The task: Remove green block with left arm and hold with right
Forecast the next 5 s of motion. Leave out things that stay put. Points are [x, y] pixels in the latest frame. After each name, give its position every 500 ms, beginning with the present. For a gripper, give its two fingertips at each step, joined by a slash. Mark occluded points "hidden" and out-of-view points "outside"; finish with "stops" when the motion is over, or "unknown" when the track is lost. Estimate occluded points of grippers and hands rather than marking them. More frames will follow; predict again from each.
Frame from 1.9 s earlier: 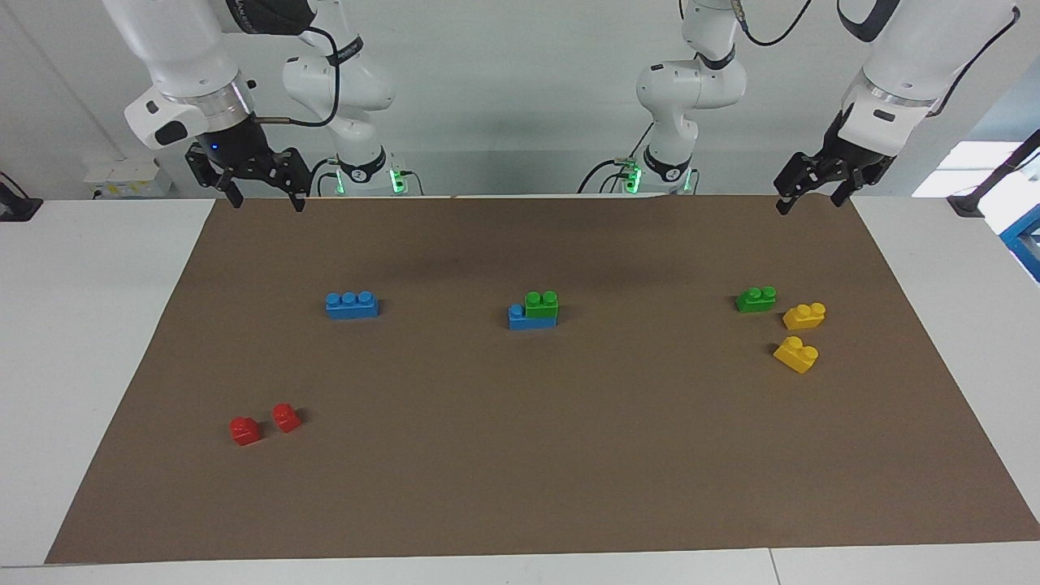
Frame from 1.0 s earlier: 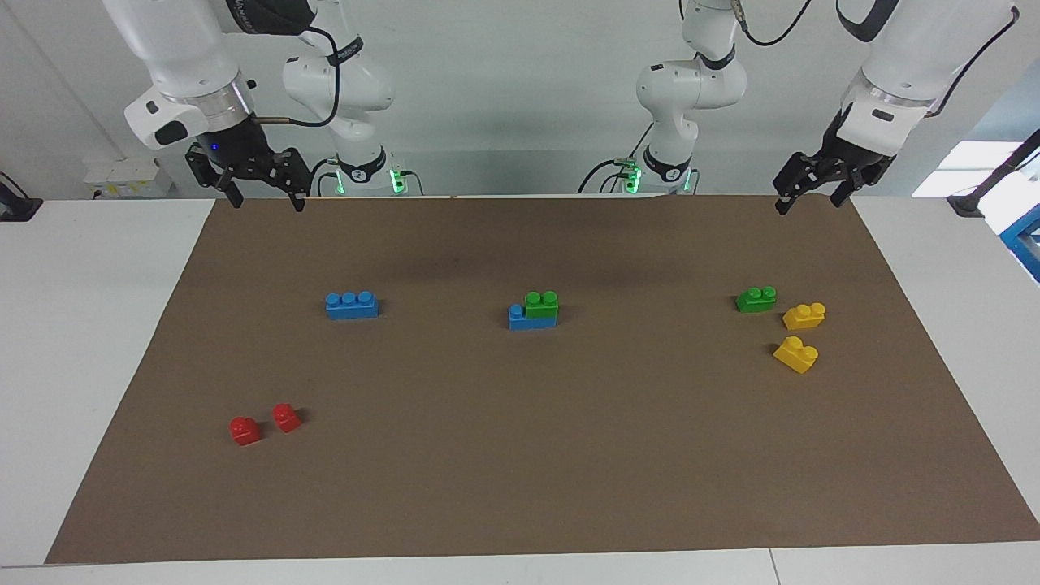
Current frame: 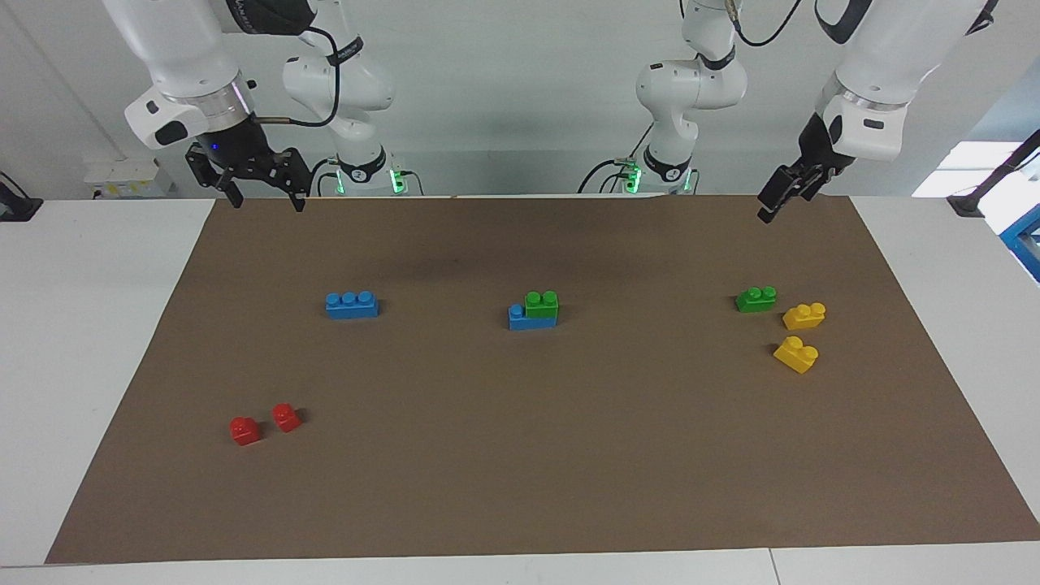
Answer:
robot's left gripper: [766, 218]/[803, 197] [715, 245]/[718, 209] [644, 254]/[635, 219] [591, 282]/[582, 245] [574, 306]/[563, 270] [565, 318]/[554, 282] [559, 325]/[548, 289] stops
robot's right gripper: [241, 204]/[299, 207] [241, 204]/[299, 207] [238, 203]/[295, 208] [258, 198]/[303, 214] [358, 212]/[367, 250] [416, 240]/[422, 281] [456, 257]/[461, 297] [484, 273]/[481, 313] [497, 279]/[495, 316] [498, 296]/[497, 331] [511, 297]/[512, 332]

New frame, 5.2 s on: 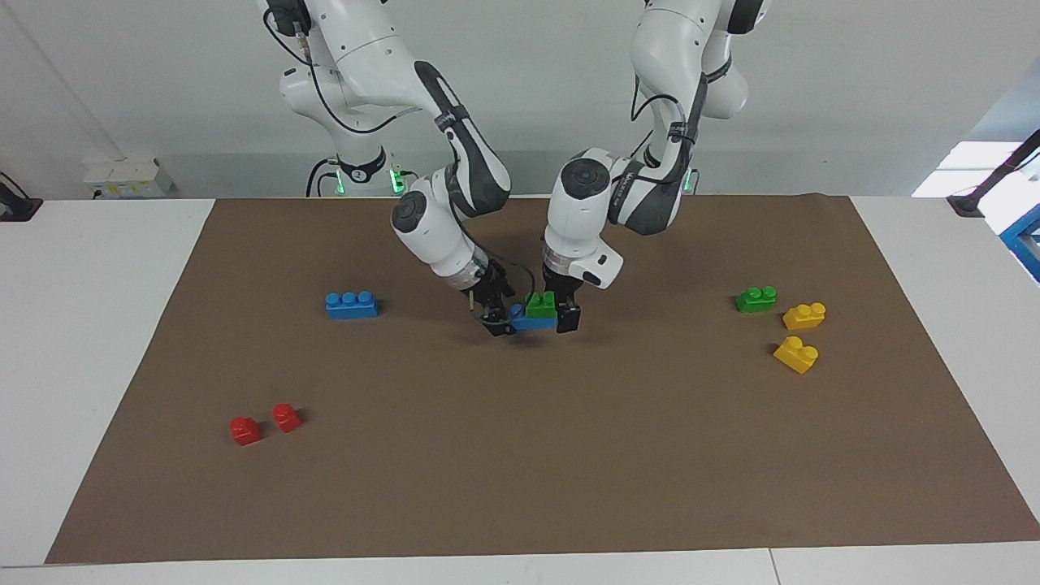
green block: [541, 305] [541, 305] [543, 306] [541, 311] [540, 312] [553, 308] [571, 303] [629, 313] [700, 317] [721, 323] [720, 330]
long blue block: [531, 317] [531, 317] [533, 318] [531, 322] [531, 323] [530, 323] [528, 323] [466, 315] [381, 326] [367, 341] [366, 345]
robot's left gripper: [562, 332]/[550, 296] [562, 332]/[550, 296] [562, 332]/[551, 298] [557, 324]/[552, 308] [556, 323]/[552, 309] [561, 318]/[556, 305] [586, 309]/[580, 295] [648, 322]/[643, 307] [716, 331]/[718, 317] [736, 339]/[741, 326] [733, 347]/[739, 335]
robot's right gripper: [512, 298]/[512, 333] [524, 301]/[525, 332] [524, 311]/[524, 329] [520, 319]/[520, 333] [520, 320]/[520, 333] [521, 320]/[521, 333] [519, 321]/[519, 334] [454, 318]/[456, 331] [369, 327]/[369, 341] [357, 341]/[357, 356] [357, 345]/[356, 360]

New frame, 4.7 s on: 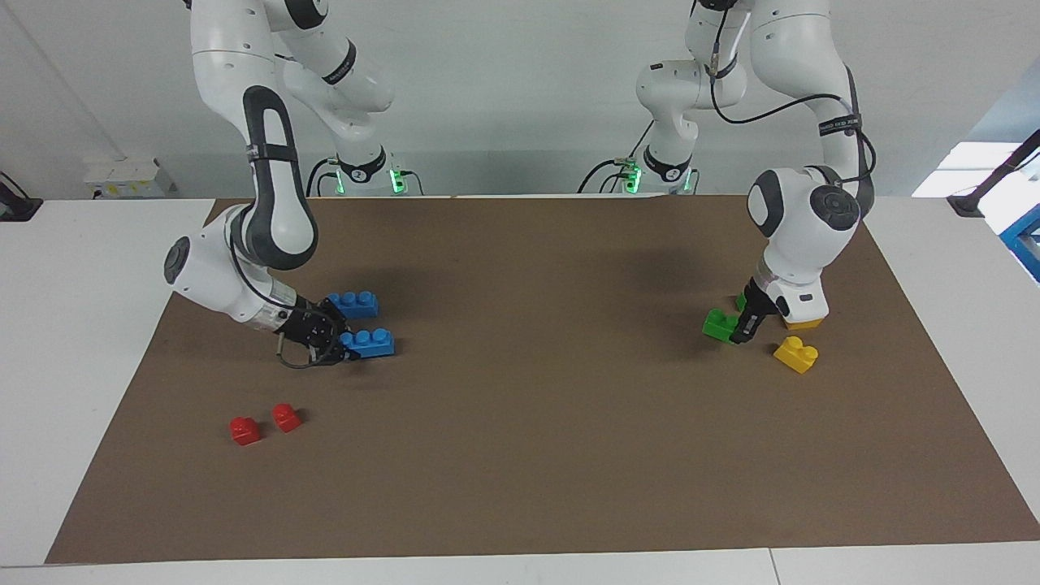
robot's left gripper: [736, 342]/[741, 330] [732, 348]/[738, 337] [732, 351]/[741, 336] [735, 360]/[759, 334] [728, 354]/[756, 331] [729, 345]/[760, 323] [740, 328]/[773, 306] [746, 293]/[784, 275] [755, 252]/[804, 242] [769, 219]/[821, 212] [765, 185]/[819, 180]
robot's right gripper: [358, 343]/[357, 358] [356, 347]/[355, 361] [356, 348]/[355, 363] [356, 348]/[355, 363] [355, 343]/[354, 366] [349, 316]/[347, 354] [336, 284]/[341, 320] [303, 253]/[334, 274] [273, 234]/[319, 243] [247, 225]/[302, 228] [240, 220]/[296, 224]

